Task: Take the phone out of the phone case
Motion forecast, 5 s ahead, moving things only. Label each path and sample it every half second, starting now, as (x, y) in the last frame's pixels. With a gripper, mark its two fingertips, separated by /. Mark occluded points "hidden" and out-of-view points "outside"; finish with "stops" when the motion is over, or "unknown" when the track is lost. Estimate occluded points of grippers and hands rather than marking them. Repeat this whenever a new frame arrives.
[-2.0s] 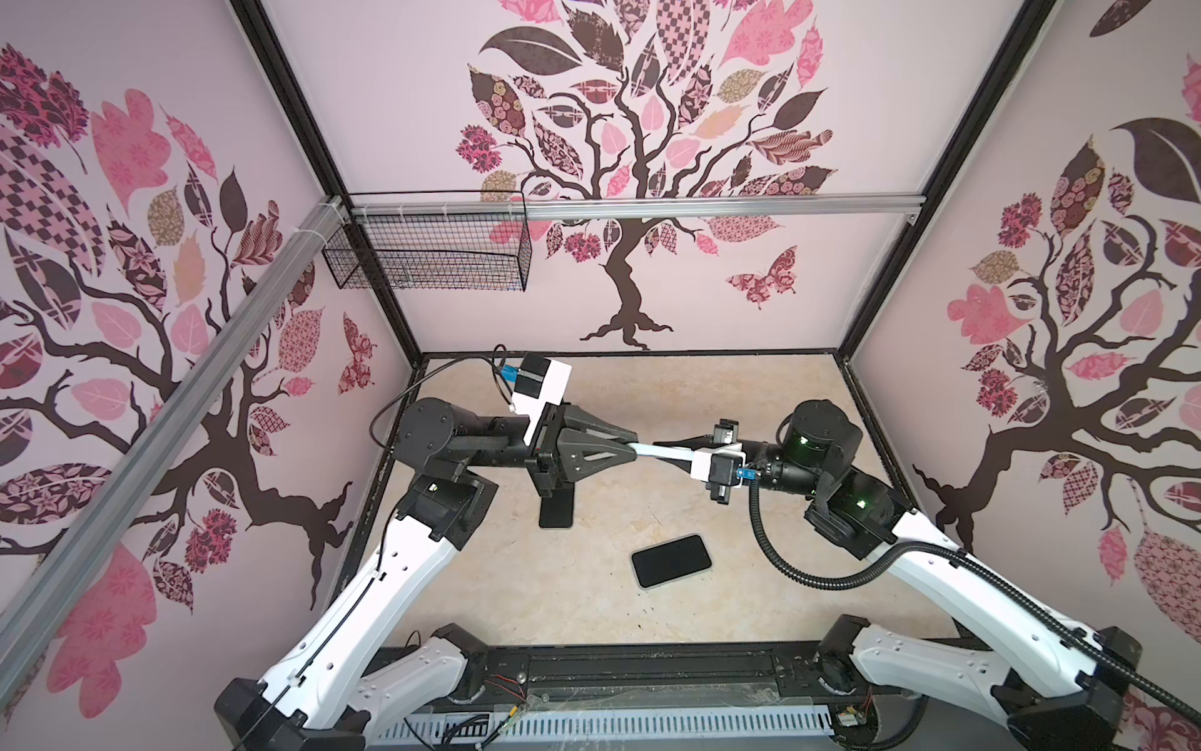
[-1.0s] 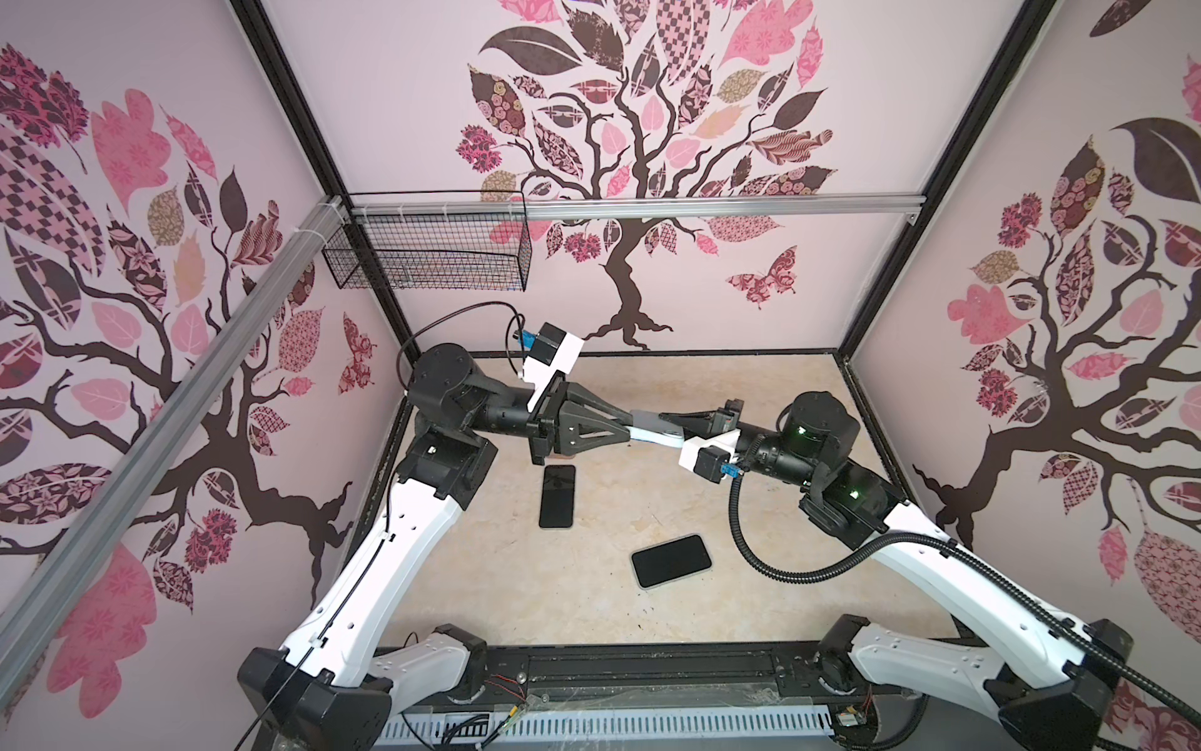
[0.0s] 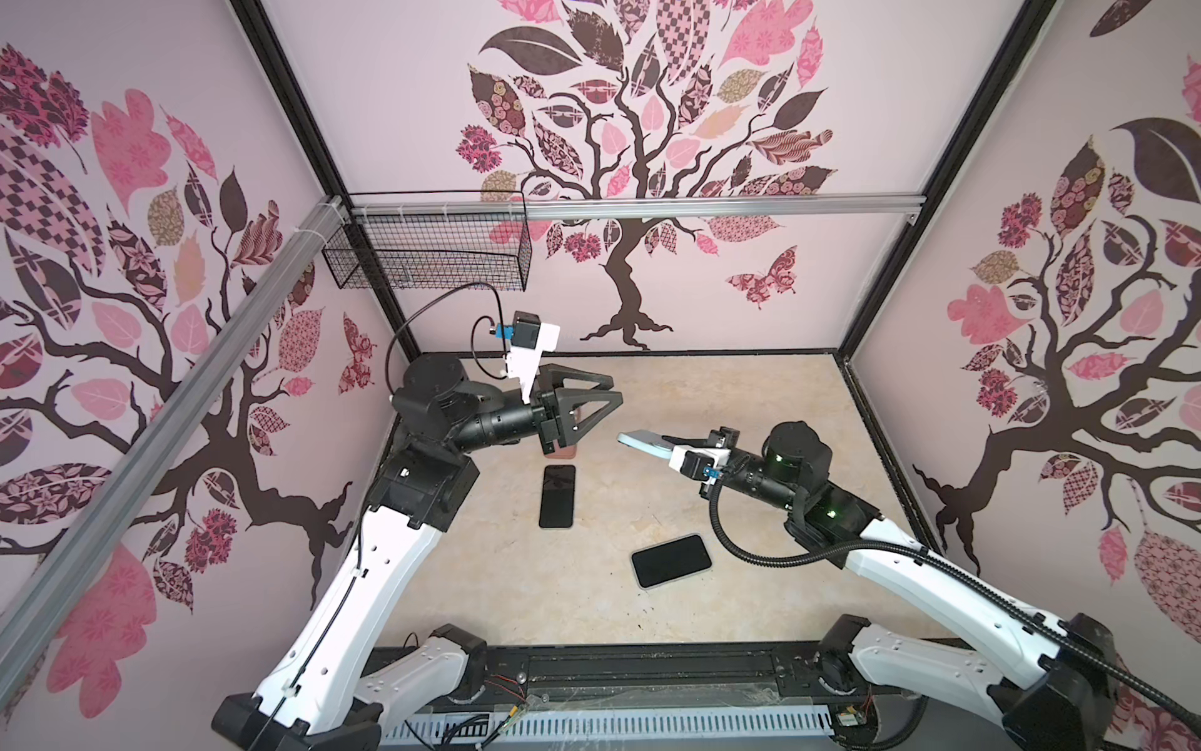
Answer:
light blue phone case: (649, 445) (674, 443) (672, 452) (673, 449) (679, 428) (677, 423) (678, 424) (682, 424) stops
blue-edged black phone: (649, 445) (674, 443) (672, 452) (673, 450) (679, 430) (677, 425) (678, 426) (680, 425) stops
robot's left gripper: (612, 381)/(621, 397) (627, 412)/(632, 453) (660, 428)/(658, 473) (655, 429)/(656, 471) (636, 409)/(651, 446) (653, 417)/(662, 439) (661, 417)/(669, 436) (657, 412)/(666, 431) (665, 415)/(673, 434) (657, 400)/(667, 420) (656, 397)/(667, 416)

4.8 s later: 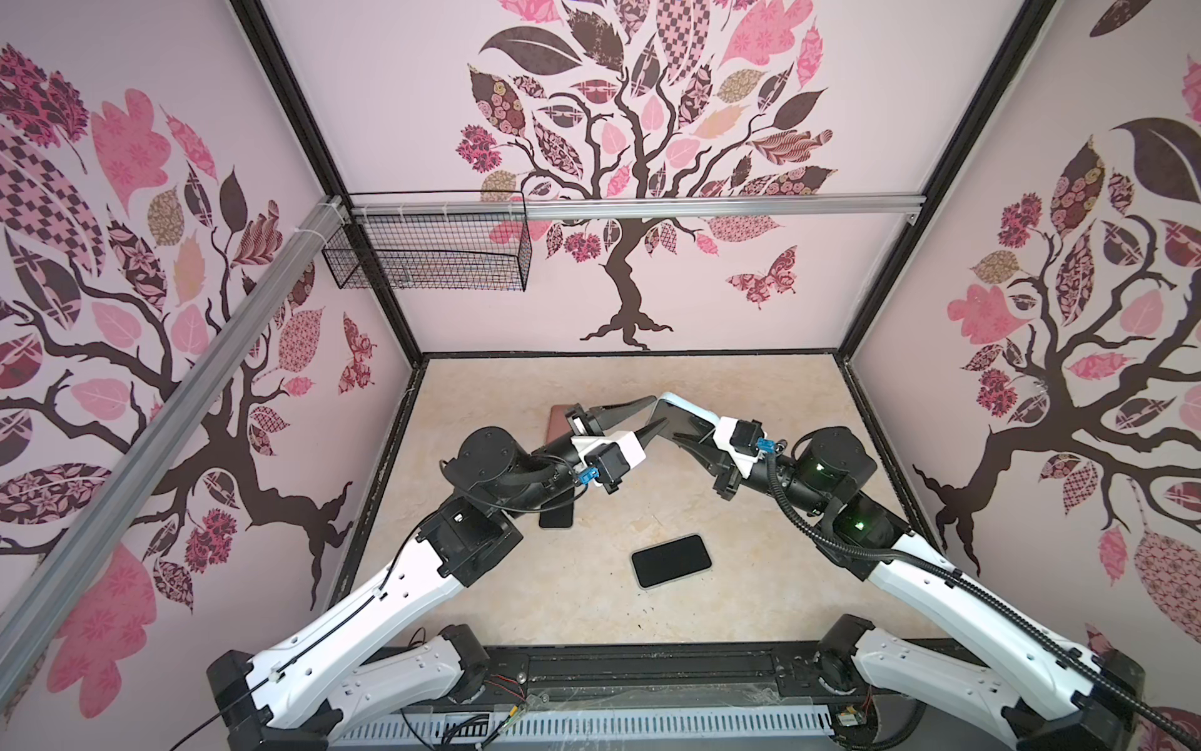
robot's left gripper: (656, 398)/(666, 418) (653, 392)/(664, 412) (654, 387)/(668, 409) (656, 382)/(670, 403) (652, 375)/(667, 395) stops

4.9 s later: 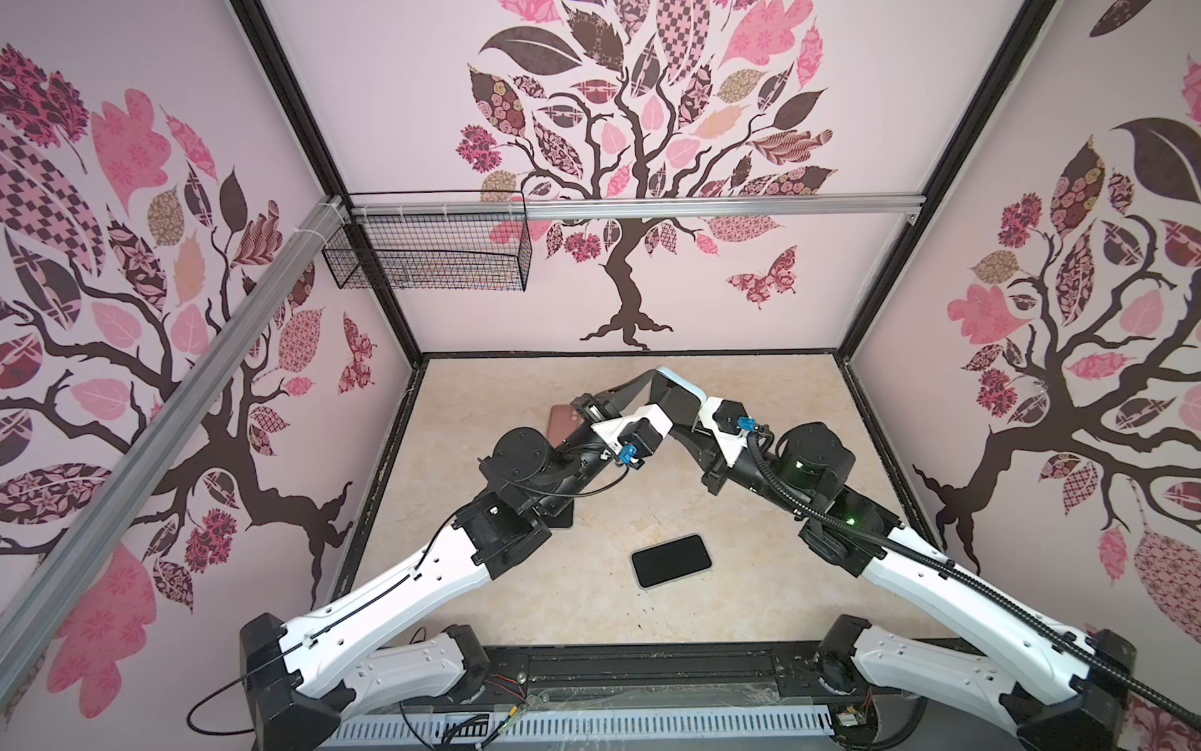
light blue phone case: (679, 394) (681, 394) (682, 396) (684, 398) (685, 401) (685, 404) (683, 412) (682, 423) (674, 449) (669, 458) (661, 460)
blue-edged black phone: (677, 398) (679, 398) (681, 399) (683, 401) (683, 404) (683, 408) (678, 419) (674, 432) (667, 458) (662, 468) (655, 469)
robot's left gripper: (655, 372)/(669, 388) (655, 372)/(669, 388) (659, 374)/(671, 390) (661, 376)/(674, 392) (662, 378)/(675, 396) (663, 384)/(676, 403) (662, 388)/(674, 409) (659, 412)/(666, 432) (668, 450)/(669, 471) (668, 474)/(667, 488) (660, 473)/(659, 476)
robot's right gripper: (669, 428)/(673, 423) (670, 428)/(673, 423) (673, 429)/(677, 423) (674, 430)/(678, 424) (675, 430)/(679, 424) (676, 434)/(679, 428) (675, 440)/(678, 434) (671, 456)/(673, 449) (667, 473)/(668, 466) (663, 485)/(664, 478) (662, 490)/(666, 470)

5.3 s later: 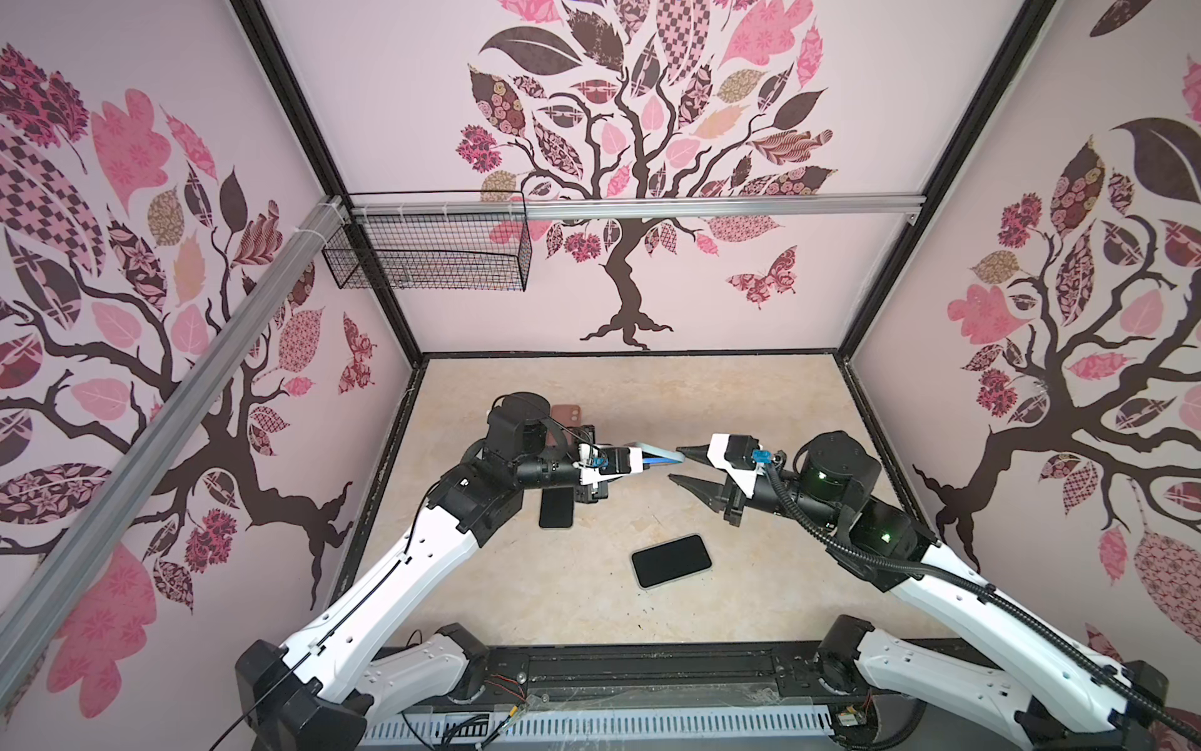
light blue phone case: (651, 452) (634, 462) (635, 461) (636, 460) (638, 460) (647, 458) (659, 451) (685, 459) (694, 471) (671, 470) (660, 475)
blue-edged black phone: (647, 462) (632, 469) (633, 469) (634, 469) (636, 469) (640, 474) (642, 479) (622, 460) (608, 466) (606, 483) (599, 483)
robot's left gripper: (646, 458)/(647, 461) (644, 469)/(645, 473) (647, 467)/(647, 471) (650, 467)/(650, 471) (649, 467)/(649, 471) (648, 472)/(648, 476) (647, 475)/(647, 479) (625, 443)/(627, 445) (611, 460)/(613, 460) (608, 476)/(610, 476) (598, 476)/(601, 476)
robot's right gripper: (668, 478)/(675, 453) (651, 465)/(657, 442) (657, 458)/(666, 436) (651, 461)/(660, 440) (654, 454)/(663, 435) (652, 466)/(655, 454) (677, 435)/(680, 432) (710, 443)/(713, 442) (712, 454)/(716, 455) (691, 445)/(695, 446) (681, 450)/(684, 452)

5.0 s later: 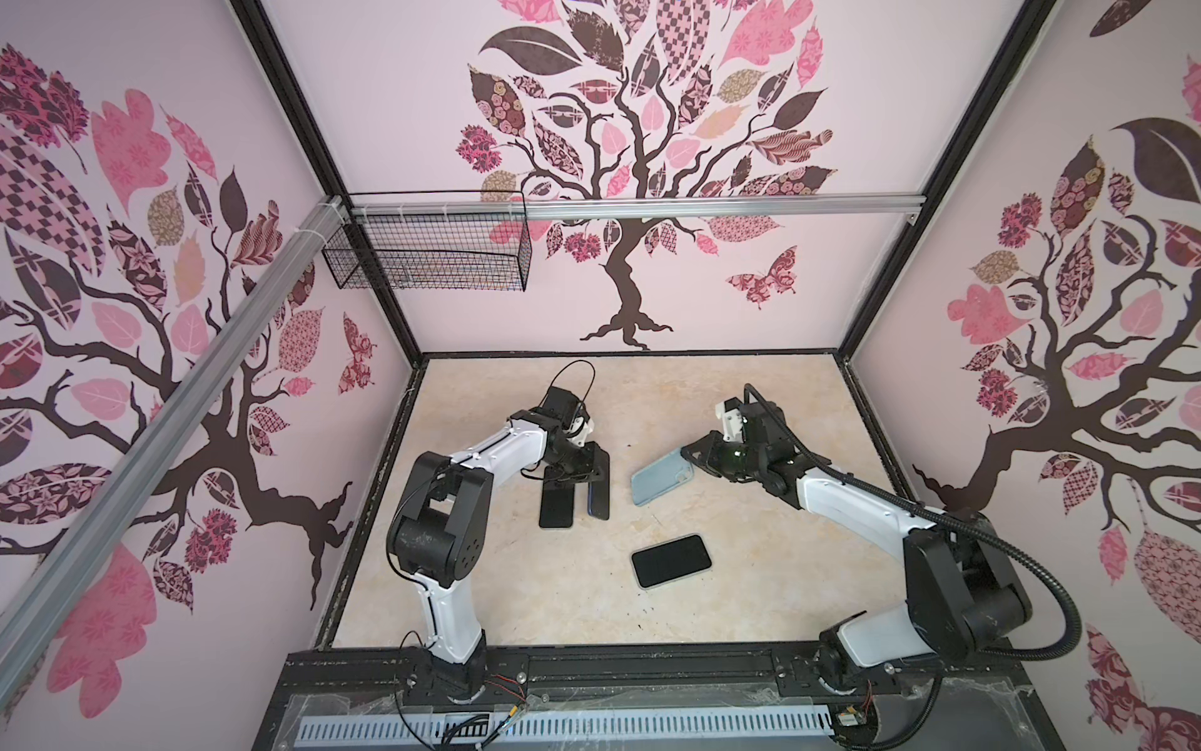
light blue phone case: (661, 475) (651, 481) (652, 481) (653, 480) (657, 477) (661, 474) (658, 486) (655, 494) (643, 480) (621, 432) (606, 424)
robot's left gripper: (598, 476)/(600, 475) (604, 479)/(606, 479) (602, 484)/(608, 481) (593, 486)/(606, 482) (588, 486)/(602, 482) (589, 451)/(606, 452) (629, 456)/(648, 469) (642, 474)/(649, 481) (633, 468)/(633, 469) (604, 426)/(604, 426) (589, 416)/(589, 416)
robot's right gripper: (682, 451)/(685, 452) (673, 455)/(676, 457) (673, 456)/(676, 458) (679, 461)/(682, 464) (683, 462)/(686, 464) (691, 447)/(694, 448) (679, 458)/(681, 459) (674, 461)/(676, 463) (675, 448)/(697, 459) (701, 445)/(738, 459) (708, 452)/(748, 465)

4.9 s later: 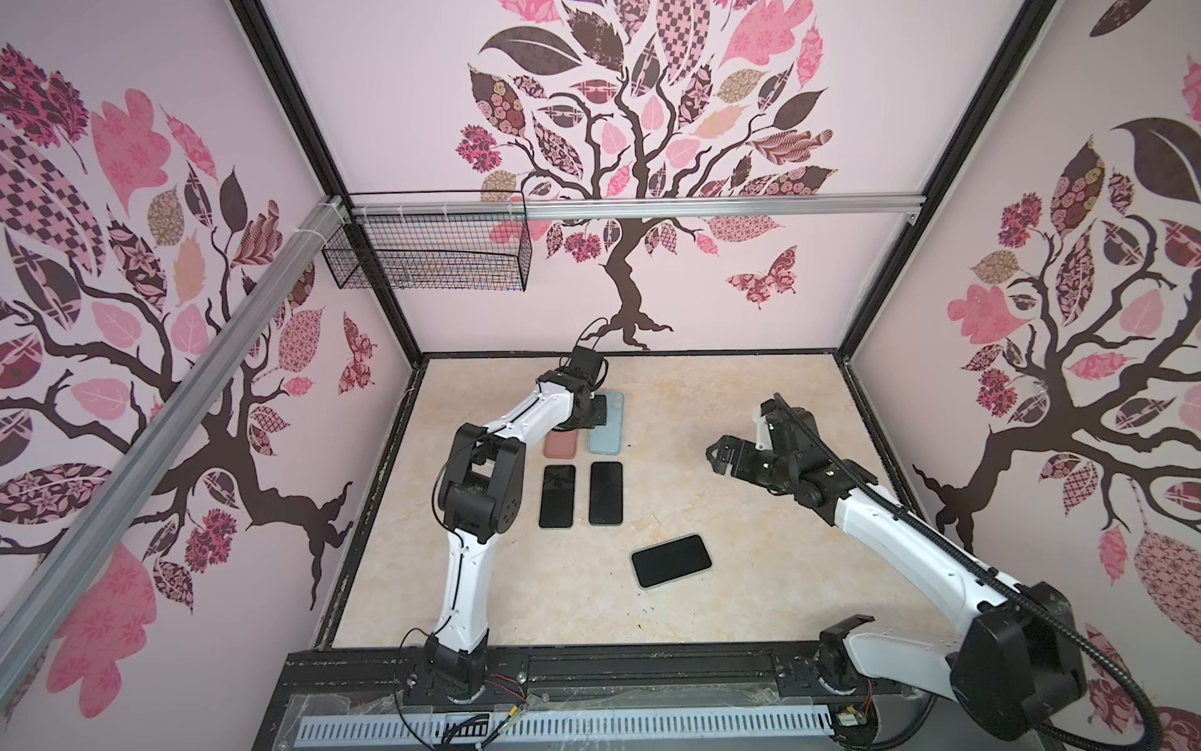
black phone in pale case: (670, 559) (670, 559) (670, 559) (670, 559) (670, 559) (670, 559) (668, 558) (662, 549) (657, 540) stops
robot's left gripper: (588, 417)/(589, 417) (588, 420)/(588, 420) (580, 417)/(595, 415) (582, 410)/(603, 410) (553, 452)/(579, 450) (537, 459)/(581, 452) (545, 460)/(588, 455) (540, 460)/(582, 455) (523, 468)/(565, 460) (524, 476)/(565, 468) (538, 480)/(579, 472)
robot's right gripper: (708, 451)/(747, 464) (710, 456)/(750, 468) (712, 459)/(753, 470) (697, 487)/(742, 494) (683, 547)/(729, 551) (672, 566)/(716, 574) (663, 565)/(707, 574) (648, 542)/(692, 549) (641, 521)/(686, 525) (639, 513)/(682, 516) (645, 513)/(681, 516)

